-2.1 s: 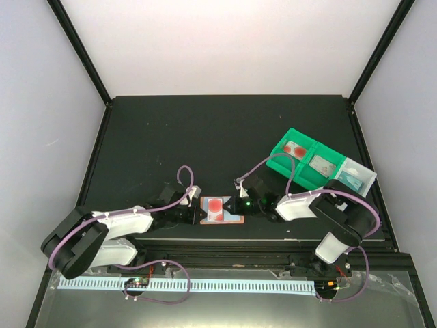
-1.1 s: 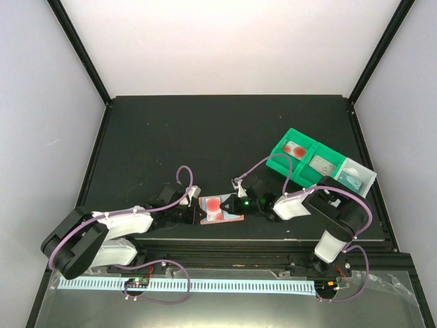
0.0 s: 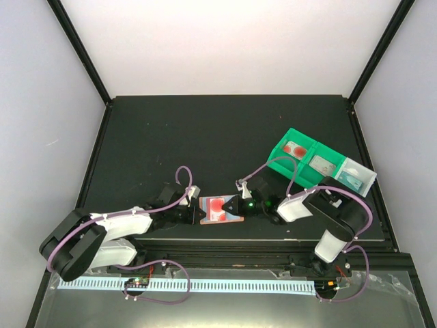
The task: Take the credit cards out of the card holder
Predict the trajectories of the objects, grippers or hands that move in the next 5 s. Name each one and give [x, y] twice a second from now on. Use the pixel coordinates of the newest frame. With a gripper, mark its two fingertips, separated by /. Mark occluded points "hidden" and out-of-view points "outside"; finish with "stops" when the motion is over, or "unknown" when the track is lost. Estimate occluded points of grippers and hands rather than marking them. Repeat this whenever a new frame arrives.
white card with red circles: [218, 209] [219, 208] [228, 202] [227, 194] [219, 188] [217, 189] [219, 197] [222, 211] [223, 215] [225, 212] [237, 191]
left gripper: [206, 214]/[206, 216] [206, 214]/[205, 216] [204, 214]/[203, 216] [212, 203]/[212, 206] [212, 198]/[211, 200] [210, 197]/[210, 200] [212, 203]/[211, 206] [213, 215]/[212, 218] [214, 219]/[212, 221] [213, 217]/[210, 220] [208, 205]/[208, 209]
right gripper: [221, 206]/[222, 208] [224, 205]/[224, 207] [232, 199]/[232, 201] [233, 193]/[233, 195] [226, 187]/[226, 189] [224, 188]/[225, 190] [226, 190]/[226, 192] [227, 197]/[228, 199] [227, 206]/[228, 208] [229, 203]/[230, 205] [243, 186]/[244, 188]

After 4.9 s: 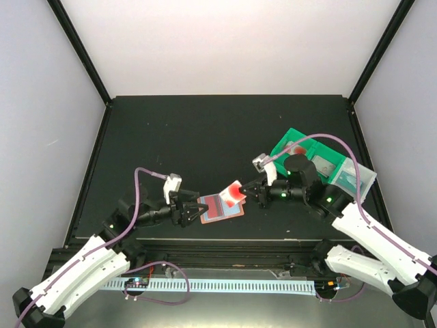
white card with red circles: [233, 194] [267, 169] [291, 150] [296, 146] [296, 147] stops
right gripper: [239, 189]/[240, 191] [271, 167]/[271, 169] [292, 152]/[291, 155] [294, 147]/[293, 150] [290, 143]/[290, 146] [290, 142]/[289, 145] [291, 141]/[290, 145] [293, 139]/[293, 144] [292, 136]/[291, 143] [265, 160]/[267, 166] [234, 188]/[235, 192]

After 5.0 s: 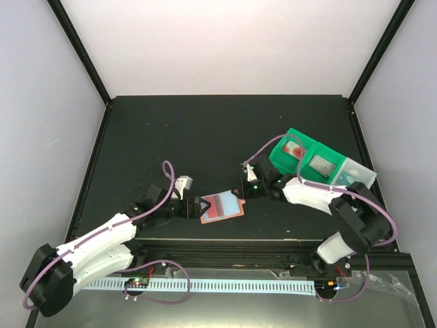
right gripper: [231, 190]/[233, 193] [231, 197]/[232, 200] [231, 204]/[232, 207] [230, 195]/[231, 199] [232, 199]/[233, 202] [235, 203]/[235, 206] [235, 203]/[236, 206] [234, 203]/[235, 205] [223, 198]/[224, 201] [216, 201]/[218, 203] [216, 203]/[217, 206]

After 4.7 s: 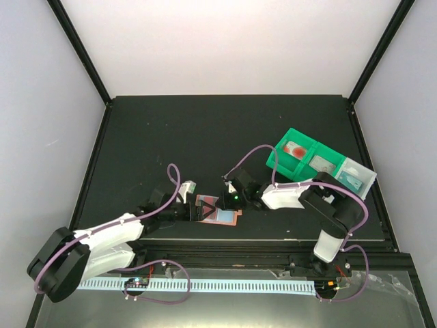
white card with red circles: [210, 208] [210, 208] [210, 208] [211, 208] [212, 208] [214, 206] [217, 206] [224, 208] [227, 210] stops
left gripper: [216, 208]/[215, 210] [214, 208]/[214, 210] [216, 208]/[215, 210] [217, 207]/[216, 209] [218, 205]/[218, 208] [220, 204]/[219, 206] [225, 206]/[224, 209] [231, 208]/[230, 210] [231, 208]/[230, 210] [228, 208]/[227, 211] [226, 209]/[225, 211]
right gripper: [215, 203]/[216, 206] [216, 204]/[217, 206] [216, 204]/[217, 206] [216, 204]/[216, 206] [217, 204]/[217, 206] [220, 201]/[221, 205] [227, 197]/[229, 200] [233, 195]/[235, 199] [235, 197]/[237, 201] [235, 201]/[236, 204] [234, 204]/[235, 207]

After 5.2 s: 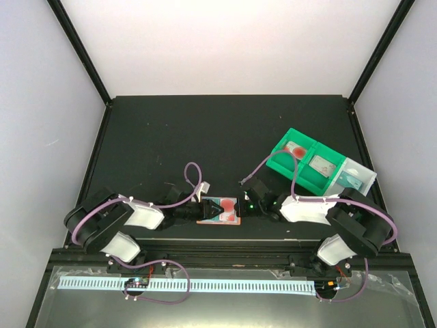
white card with red circles: [227, 210] [228, 210] [226, 210] [222, 209] [218, 209] [222, 210] [226, 216] [227, 217] [232, 204] [250, 169] [275, 142]
left gripper: [225, 209]/[224, 211] [223, 211]/[222, 213] [221, 212]/[220, 214] [217, 211]/[216, 213] [213, 211]/[213, 213] [216, 211]/[215, 214] [218, 217]/[217, 219] [218, 216]/[217, 218] [213, 206]/[212, 208] [201, 197]/[199, 203] [205, 195]/[203, 202]
right gripper: [234, 206]/[235, 208] [234, 206]/[234, 208] [234, 206]/[234, 208] [234, 206]/[235, 208] [229, 200]/[230, 203] [224, 197]/[225, 200] [224, 202]/[225, 204] [224, 202]/[225, 204] [231, 191]/[232, 193] [255, 158]/[255, 160] [281, 134]/[281, 137]

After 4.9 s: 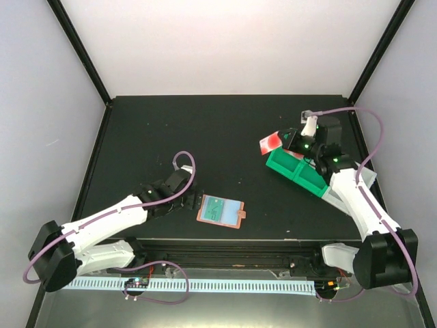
white card with red circles: [271, 143] [289, 140] [294, 144] [294, 147] stops
left gripper: [203, 194]/[201, 202] [213, 197]/[210, 202] [215, 197]/[213, 201] [213, 197]/[211, 200] [214, 198]/[212, 201] [213, 199]/[211, 202] [210, 203]/[209, 206] [209, 206]/[208, 209] [211, 208]/[211, 210] [214, 209]/[213, 211] [215, 211]/[214, 214]
right gripper: [278, 133]/[279, 136] [292, 136]/[292, 139] [296, 141]/[296, 143] [295, 143]/[294, 145] [295, 142]/[295, 144] [297, 139]/[296, 143] [286, 148]/[287, 154] [270, 164]/[272, 169] [249, 182]/[251, 186] [229, 199]/[231, 203] [228, 202]/[230, 205]

